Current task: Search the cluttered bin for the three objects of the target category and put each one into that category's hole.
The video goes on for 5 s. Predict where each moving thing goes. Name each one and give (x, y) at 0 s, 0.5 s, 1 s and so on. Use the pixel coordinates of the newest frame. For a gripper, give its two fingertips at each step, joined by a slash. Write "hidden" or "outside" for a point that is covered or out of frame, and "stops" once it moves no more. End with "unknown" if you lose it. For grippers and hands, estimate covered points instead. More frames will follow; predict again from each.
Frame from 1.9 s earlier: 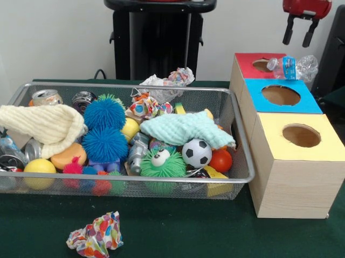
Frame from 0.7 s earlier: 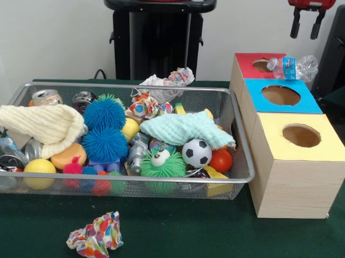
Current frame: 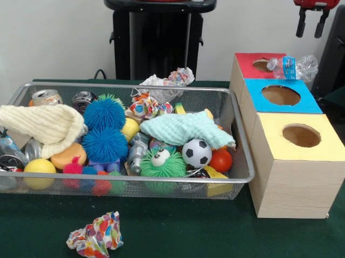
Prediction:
gripper: (313, 36)/(300, 36) (315, 36)/(302, 36) (311, 36)/(308, 36) (310, 36)/(310, 36) (312, 37)/(312, 37) (320, 32)/(320, 32) (315, 29)/(315, 29) (316, 32)/(316, 32) (311, 41)/(311, 41) (302, 48)/(302, 48) (298, 52)/(298, 52)

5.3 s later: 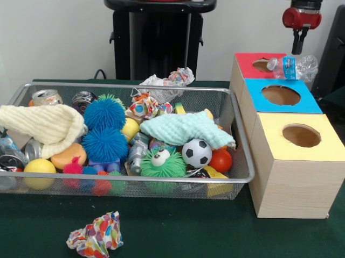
gripper: (295, 53)/(295, 53) (291, 55)/(291, 55) (288, 57)/(288, 57) (286, 58)/(286, 58) (282, 60)/(282, 60) (282, 59)/(282, 59) (285, 58)/(285, 58) (288, 57)/(288, 57) (293, 57)/(293, 57) (298, 56)/(298, 56) (303, 56)/(303, 56)

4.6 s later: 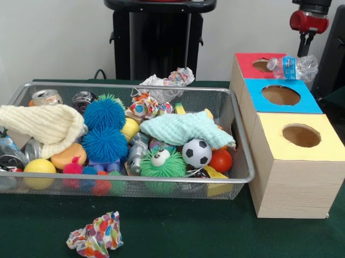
gripper: (300, 56)/(300, 56) (303, 56)/(303, 56) (303, 57)/(303, 57) (301, 59)/(301, 59) (305, 64)/(305, 64) (310, 67)/(310, 67) (308, 69)/(308, 69) (308, 70)/(308, 70) (313, 69)/(313, 69) stops

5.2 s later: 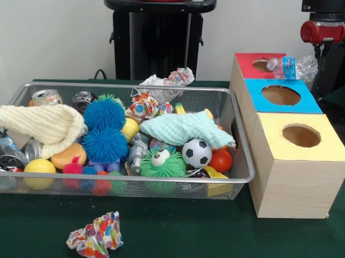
gripper: (318, 70)/(318, 70) (320, 70)/(320, 70) (321, 70)/(321, 70) (312, 70)/(312, 70) (299, 71)/(299, 71) (295, 69)/(295, 69) (296, 69)/(296, 69) (299, 67)/(299, 67) (303, 64)/(303, 64) (306, 61)/(306, 61) (301, 61)/(301, 61)

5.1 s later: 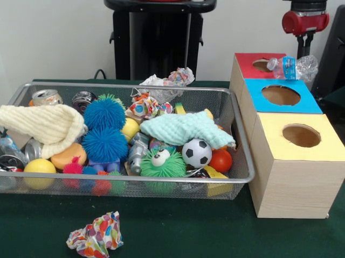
gripper: (301, 61)/(301, 61) (303, 59)/(303, 59) (313, 61)/(313, 61) (322, 60)/(310, 63) (322, 60)/(310, 63) (324, 59)/(312, 62) (331, 43)/(322, 46) (321, 30)/(312, 33) (314, 32)/(303, 34) (308, 41)/(296, 43) (301, 46)/(289, 48)

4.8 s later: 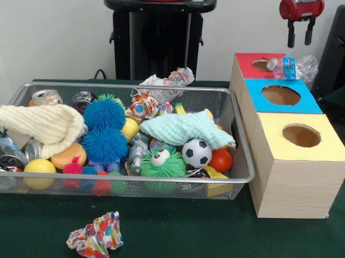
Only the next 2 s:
gripper: (304, 44)/(292, 46) (297, 48)/(286, 50) (295, 49)/(284, 51) (285, 51)/(275, 53) (279, 53)/(269, 53)

